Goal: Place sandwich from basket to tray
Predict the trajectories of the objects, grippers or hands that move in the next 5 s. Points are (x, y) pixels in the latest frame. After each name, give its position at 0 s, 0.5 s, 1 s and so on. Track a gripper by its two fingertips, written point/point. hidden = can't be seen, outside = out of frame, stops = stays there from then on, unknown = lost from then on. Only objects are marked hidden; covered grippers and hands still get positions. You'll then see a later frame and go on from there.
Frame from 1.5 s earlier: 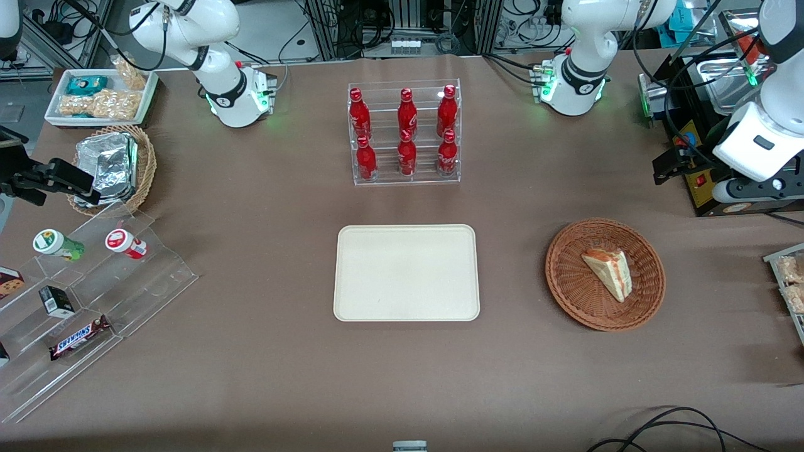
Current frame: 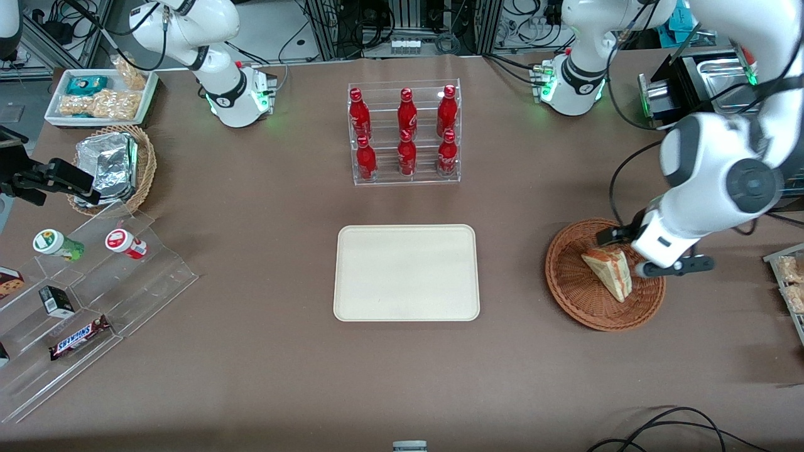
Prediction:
triangular sandwich: (609, 272) (609, 272) (609, 272) (600, 259) (531, 262) (440, 281) (407, 275) stops
gripper: (602, 243)/(642, 238) (596, 263)/(626, 248) (598, 275)/(616, 257) (610, 251)/(617, 244) (527, 253)/(532, 251) (433, 265)/(439, 264) (405, 263)/(410, 262) (394, 262)/(414, 261) (422, 213)/(464, 207) (514, 229)/(554, 210) (549, 226)/(587, 204)

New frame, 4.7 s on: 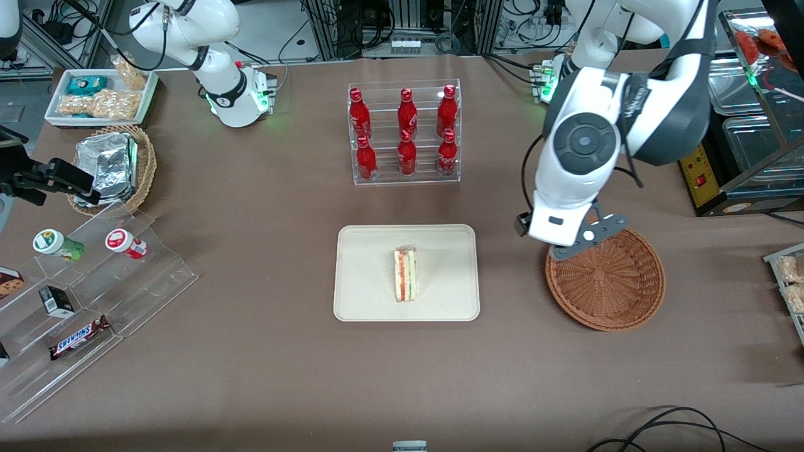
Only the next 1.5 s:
gripper: (532, 230)/(571, 209) (566, 225)/(605, 203) (622, 198)/(668, 186) (663, 182)/(712, 176)

